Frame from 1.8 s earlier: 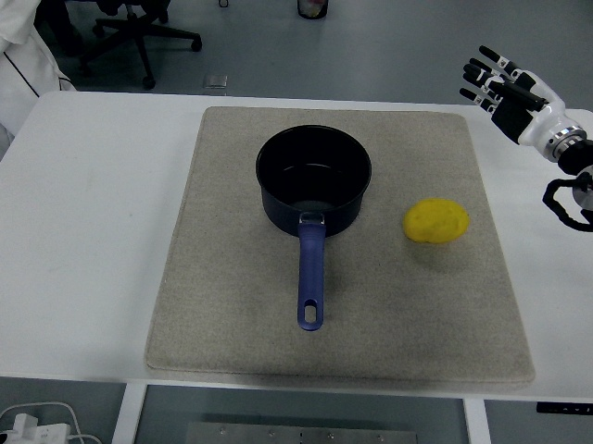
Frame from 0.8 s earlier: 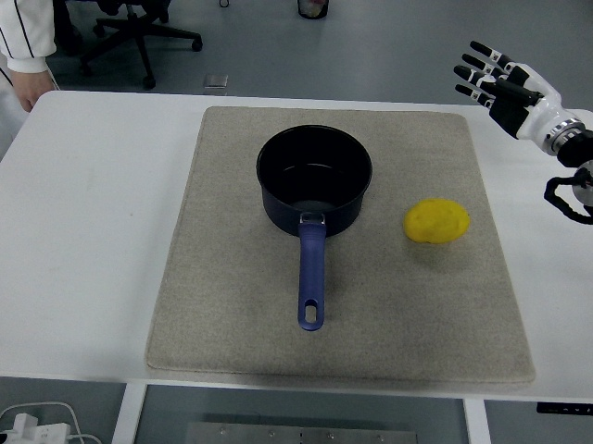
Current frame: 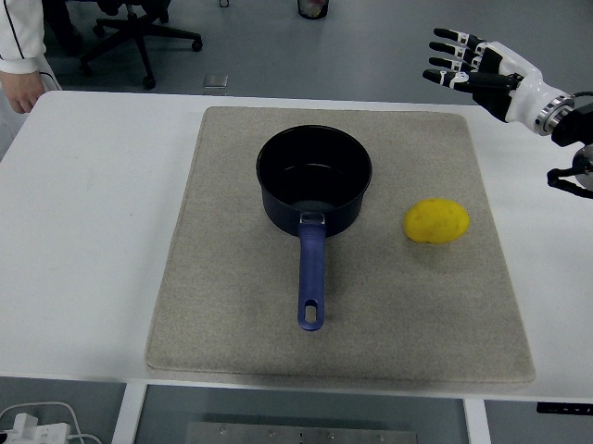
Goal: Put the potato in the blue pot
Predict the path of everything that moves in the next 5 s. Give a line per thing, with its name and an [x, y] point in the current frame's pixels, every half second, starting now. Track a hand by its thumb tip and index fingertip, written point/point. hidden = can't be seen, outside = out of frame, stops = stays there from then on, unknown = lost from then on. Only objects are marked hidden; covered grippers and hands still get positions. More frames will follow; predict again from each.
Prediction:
yellow lemon-shaped potato: [435, 221] [435, 221] [435, 221] [435, 221] [435, 221] [435, 221] [435, 219] [434, 218] [437, 217] [449, 185] [441, 136]
right black-and-white robot hand: [423, 74]/[434, 31] [418, 121]/[415, 68] [417, 155]/[403, 96] [432, 188]/[408, 131] [444, 218]/[412, 165] [441, 229]/[408, 176] [437, 239]/[405, 184] [434, 243]/[403, 193] [434, 242]/[407, 202] [445, 210]/[419, 171] [436, 164]/[410, 121]
human hand on the left: [43, 96]/[35, 110] [47, 96]/[40, 111] [49, 96]/[41, 111] [53, 94]/[43, 110] [59, 91]/[49, 108] [59, 91]/[49, 108] [24, 98]/[17, 118] [38, 101]/[36, 119] [61, 91]/[54, 109] [64, 81]/[65, 97] [59, 78]/[66, 93]

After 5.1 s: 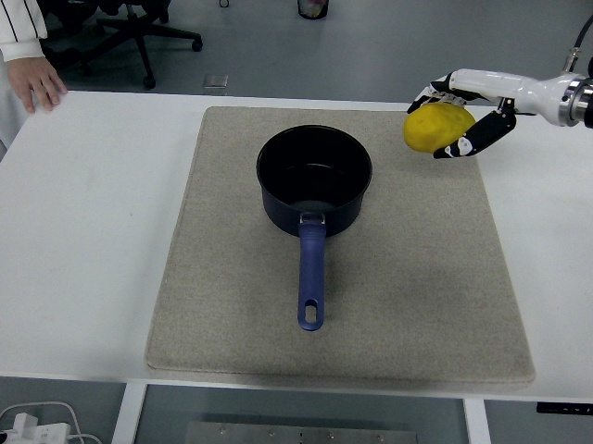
yellow lemon-shaped potato: [439, 128] [383, 110] [318, 138] [316, 154] [303, 169] [297, 193] stops
right black-and-white robot hand: [434, 155]/[408, 112] [378, 138]/[350, 93] [318, 163]/[286, 123] [315, 179]/[285, 140] [304, 192]/[276, 152] [306, 191]/[271, 138] [317, 138]/[294, 78] [361, 91]/[361, 36] [400, 78]/[412, 41] [415, 86]/[427, 56] [432, 86]/[445, 63]
human hand on the left: [57, 78]/[66, 92] [50, 79]/[63, 92] [57, 78]/[66, 93] [70, 79]/[66, 97] stops

